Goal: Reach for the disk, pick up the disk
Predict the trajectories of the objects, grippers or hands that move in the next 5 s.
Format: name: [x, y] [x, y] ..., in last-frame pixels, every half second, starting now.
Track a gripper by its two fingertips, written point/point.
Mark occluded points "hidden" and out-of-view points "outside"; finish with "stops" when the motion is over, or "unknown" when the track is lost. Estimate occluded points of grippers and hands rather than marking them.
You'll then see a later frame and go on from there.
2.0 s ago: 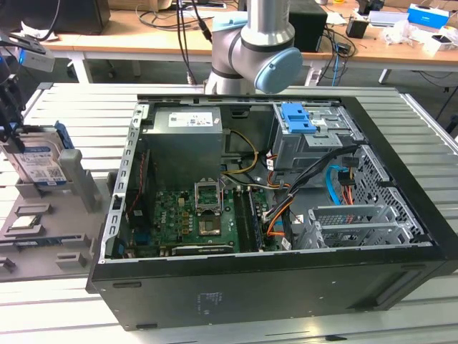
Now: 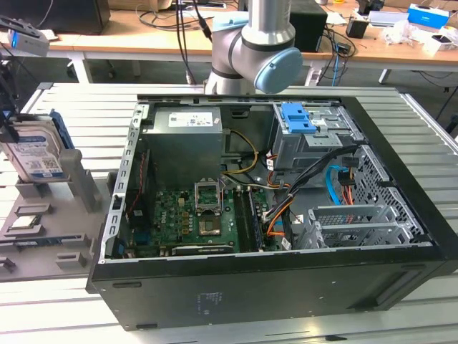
hard disk in blue caddy: [36, 149] [35, 146] [33, 143] [32, 140] [29, 133] [24, 120] [19, 110] [16, 103] [12, 95] [9, 87] [6, 80]
gripper: [18, 132]/[11, 143] [16, 129]/[9, 140] [14, 125]/[7, 136] [11, 120]/[4, 131] [9, 116]/[2, 127] outside outside outside outside outside outside

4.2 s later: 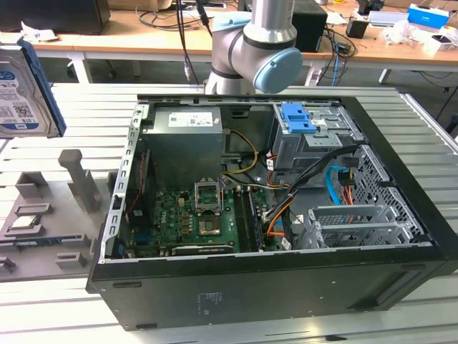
hard disk in blue caddy: [11, 91] [8, 84] [5, 77] [3, 72] [2, 64] [2, 57] [1, 49] [0, 42] [0, 39] [0, 39] [5, 39]

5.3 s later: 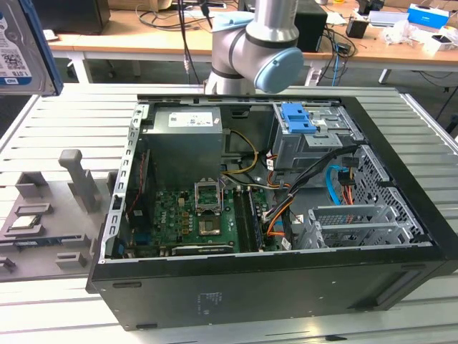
hard disk in blue caddy: [8, 39] [22, 40] [38, 40] [52, 40] [65, 41] [77, 41] [89, 42] [100, 42] [112, 42] [124, 43] [136, 43]
gripper: outside outside outside [11, 9]/[2, 18] [31, 10]/[23, 18] [45, 10]/[38, 19] [57, 11]/[50, 19] [70, 11]/[63, 19] [84, 11]/[79, 20] [99, 12]/[94, 20] [110, 12]/[106, 20]

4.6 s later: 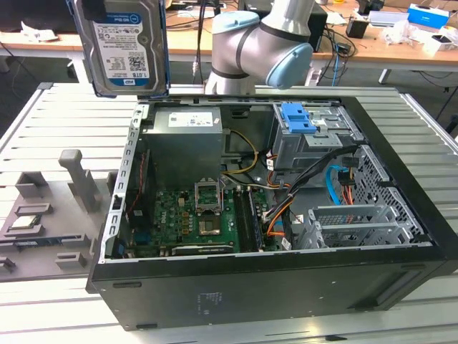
hard disk in blue caddy: [126, 43] [138, 43] [148, 43] [160, 43] [173, 44] [187, 44] [201, 45] [215, 45] [229, 45] [230, 50] [231, 54]
gripper: [101, 12]/[97, 20] [113, 12]/[109, 21] [125, 13]/[122, 21] [138, 13]/[135, 21] [152, 13]/[150, 22] [169, 14]/[168, 22] [196, 15]/[197, 23] [209, 15]/[211, 23] [210, 17]/[211, 25] [210, 20]/[211, 29] [210, 24]/[212, 33]

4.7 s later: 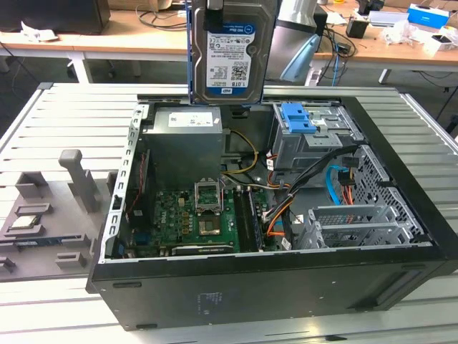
hard disk in blue caddy: [230, 52] [231, 56] [232, 59] [234, 65] [235, 71] [237, 78] [238, 85] [240, 90] [241, 95] [242, 100] [244, 107]
gripper: [210, 22]/[212, 31] [211, 25]/[212, 34] [211, 29]/[212, 39] [211, 34]/[213, 44] [212, 39]/[213, 50] [212, 46]/[214, 58] [213, 52]/[215, 65] [213, 57]/[215, 70] [214, 62]/[216, 76] [214, 68]/[216, 83] [215, 73]/[217, 89]

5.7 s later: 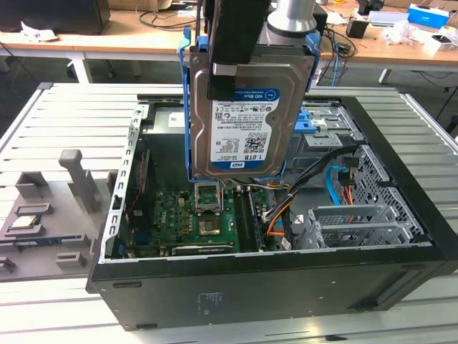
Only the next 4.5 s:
hard disk in blue caddy: [245, 118] [247, 124] [249, 130] [250, 137] [252, 143] [253, 149] [255, 157] [258, 168] [260, 178] [261, 183]
gripper: [216, 82]/[218, 99] [216, 88]/[219, 106] [217, 95]/[219, 114] [217, 100]/[220, 121] [218, 106]/[221, 127] [218, 113]/[221, 135] [219, 118]/[222, 142] [220, 129]/[223, 155] [220, 136]/[224, 163] [221, 147]/[225, 176]

